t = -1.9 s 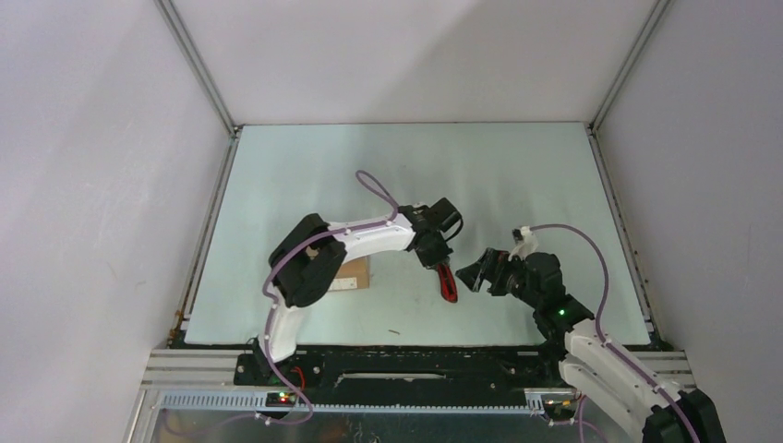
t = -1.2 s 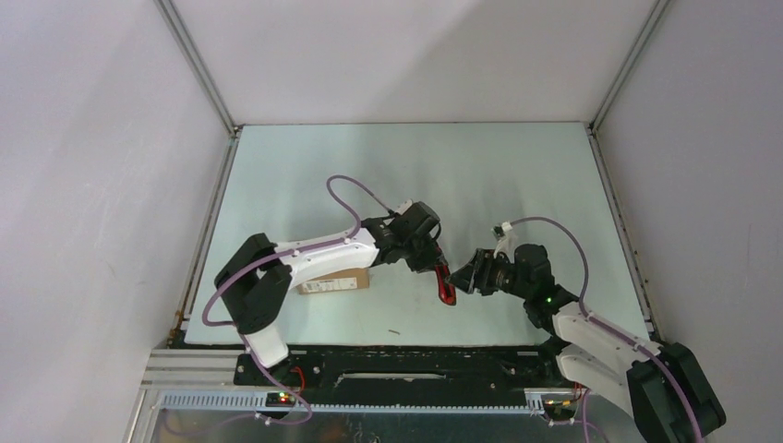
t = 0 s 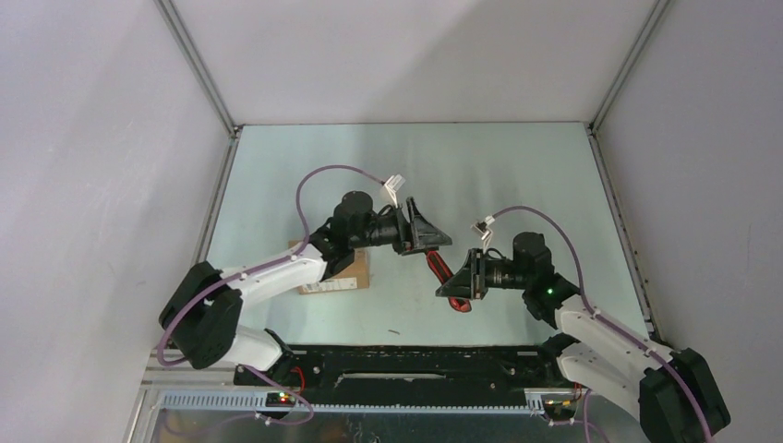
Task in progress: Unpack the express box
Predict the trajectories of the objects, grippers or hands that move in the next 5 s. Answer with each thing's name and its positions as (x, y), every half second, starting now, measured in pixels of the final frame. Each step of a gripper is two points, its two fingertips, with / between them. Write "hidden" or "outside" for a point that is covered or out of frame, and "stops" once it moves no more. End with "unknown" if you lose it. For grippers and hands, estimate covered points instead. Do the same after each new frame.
red utility knife: (448, 278) (449, 280) (460, 295) (456, 293) (452, 293) (441, 278) (404, 243) (392, 255) (393, 270) (395, 266) (396, 262)
robot's left gripper: (440, 246)/(451, 241) (446, 249)/(446, 249) (458, 261)/(458, 261) (451, 259)/(451, 259) (442, 258)/(449, 257) (371, 251)/(391, 240) (322, 299)/(344, 279) (307, 280)/(328, 258) (302, 279)/(323, 260) (310, 273)/(330, 253) (307, 276)/(328, 254)
robot's right gripper: (437, 290)/(438, 289) (438, 292)/(439, 291) (431, 280)/(433, 278) (430, 283)/(432, 282) (429, 283)/(429, 283) (421, 268)/(422, 268) (382, 227)/(384, 228) (371, 246)/(373, 246) (377, 273)/(379, 273) (366, 224)/(367, 224) (382, 255)/(383, 254)

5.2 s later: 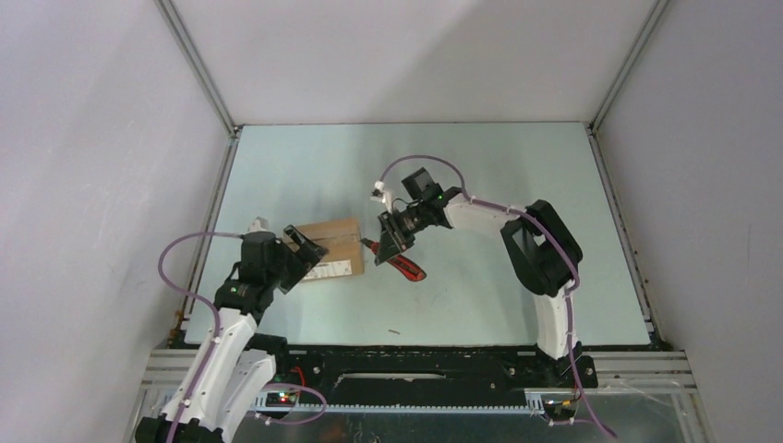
red utility knife: (396, 261) (387, 272) (382, 269) stops
robot's left gripper: (303, 272)/(325, 250) (289, 266)/(309, 243) (295, 264)/(314, 242) (306, 263)/(325, 242) stops
robot's right gripper: (377, 262)/(378, 261) (368, 273)/(369, 272) (356, 263)/(358, 264) stops

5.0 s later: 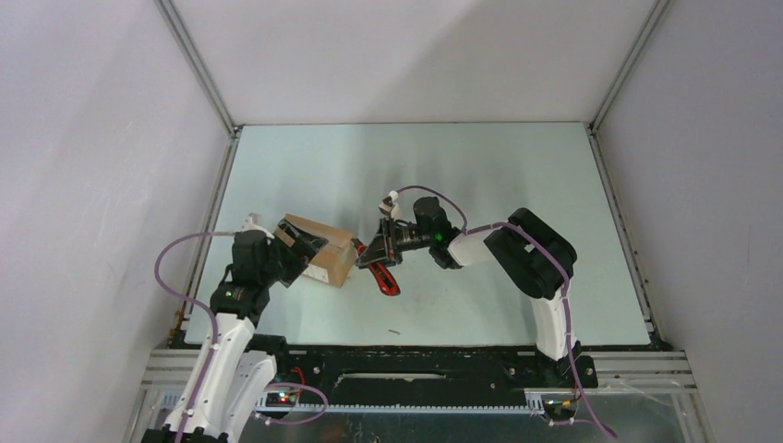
red utility knife: (377, 268) (376, 270) (374, 274) (372, 277) (370, 280) (369, 280) (368, 279) (368, 279) (368, 280) (369, 283) (365, 287)
robot's left gripper: (307, 262)/(325, 240) (307, 263)/(325, 241) (309, 264)/(324, 245) (311, 267)/(324, 249) (296, 262)/(314, 239) (293, 261)/(317, 235) (288, 254)/(314, 232) (283, 251)/(312, 230) (287, 248)/(312, 232) (297, 246)/(311, 235) (293, 251)/(306, 238)
robot's right gripper: (357, 263)/(358, 265) (354, 266)/(356, 267) (349, 272)/(350, 273) (349, 274)/(350, 275) (347, 279)/(348, 279) (347, 279)/(349, 279) (346, 279)/(348, 279) (346, 278)/(347, 279) (346, 279)/(347, 279) (347, 284)/(348, 284) (344, 286)/(345, 287)

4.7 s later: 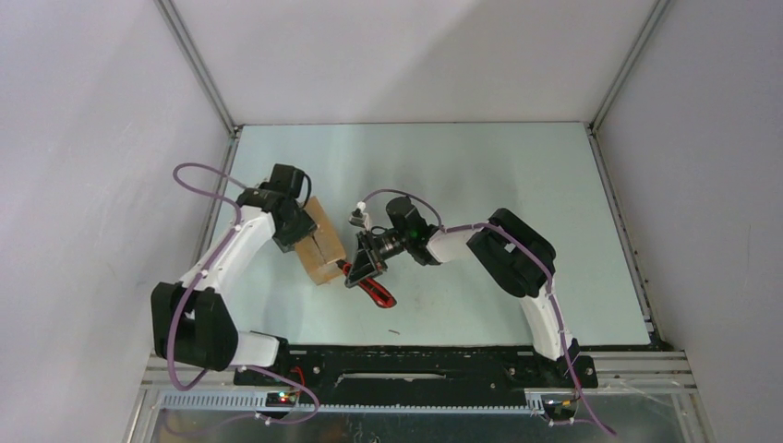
red utility knife: (368, 285) (362, 289) (360, 292) (357, 298) (356, 301) (356, 302) (357, 305) (361, 311) (367, 320) (368, 323) (365, 317)
robot's left gripper: (296, 246)/(311, 236) (293, 252)/(305, 239) (298, 257)/(309, 243) (297, 260)/(307, 245) (295, 263)/(304, 248) (295, 264)/(304, 249) (295, 264)/(305, 249) (294, 267)/(305, 253) (292, 271)/(304, 256) (300, 264)/(312, 251) (302, 263)/(315, 250)
robot's right gripper: (346, 285)/(347, 286) (341, 289)/(342, 289) (338, 293)/(339, 294) (337, 299)/(338, 299) (337, 301)/(338, 301) (336, 302)/(337, 302) (336, 304)/(338, 304) (337, 309)/(338, 310) (346, 325)/(348, 325) (349, 322)/(351, 323) (344, 310)/(346, 310)

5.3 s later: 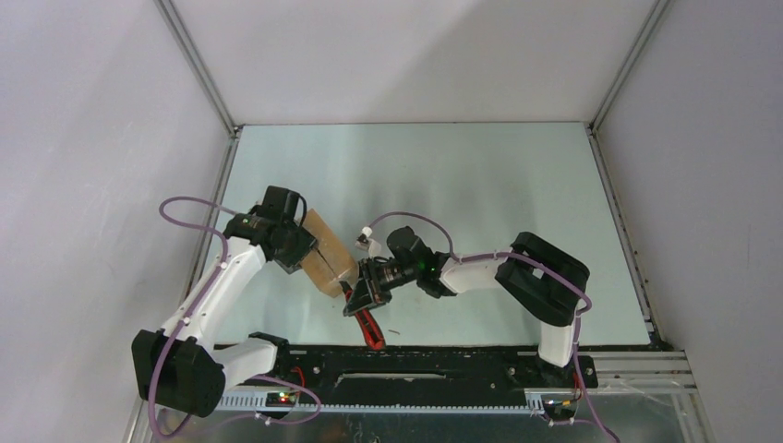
red utility knife: (365, 317) (371, 312) (374, 292) (373, 242) (372, 230) (376, 228) (380, 227) (384, 227) (392, 238) (403, 259) (398, 282)
robot's left gripper: (302, 263)/(315, 250) (297, 265)/(324, 240) (298, 261)/(321, 247) (334, 273)/(349, 259) (341, 267)/(351, 242) (354, 263)/(366, 238) (353, 262)/(363, 236) (367, 258)/(381, 234) (369, 264)/(388, 235) (325, 263)/(350, 235) (297, 280)/(324, 251)
robot's right gripper: (345, 311)/(347, 312) (351, 306)/(353, 306) (355, 283)/(357, 283) (361, 228)/(364, 229) (361, 216)/(364, 216) (363, 211)/(367, 211) (362, 212)/(366, 211) (369, 209)/(372, 207) (368, 209)/(372, 209) (382, 257)/(385, 257) (374, 302)/(376, 302)

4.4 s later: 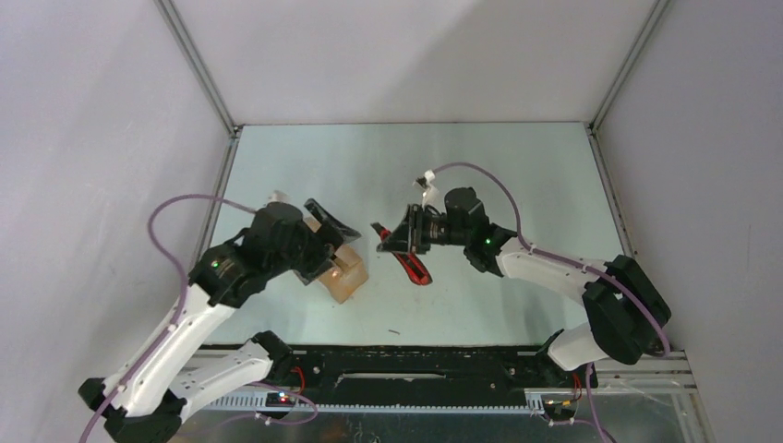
red utility knife: (404, 256) (398, 279) (393, 302) (387, 297) (381, 293) (376, 295) (371, 300) (370, 304) (366, 312) (385, 314) (404, 299)
robot's left gripper: (334, 262)/(358, 234) (298, 279)/(324, 250) (301, 277)/(325, 248) (300, 280)/(324, 251) (305, 277)/(328, 248) (312, 273)/(324, 258) (308, 275)/(320, 260) (307, 279)/(318, 263) (311, 278)/(322, 263) (311, 271)/(323, 256) (314, 265)/(330, 254)
robot's right gripper: (378, 247)/(381, 248) (377, 301)/(379, 301) (366, 300)/(368, 300) (358, 291)/(360, 292) (355, 290)/(357, 290) (351, 292)/(353, 292) (345, 299)/(346, 299) (343, 304)/(344, 305) (338, 312)/(340, 312) (358, 314)/(360, 314) (406, 279)/(409, 279)

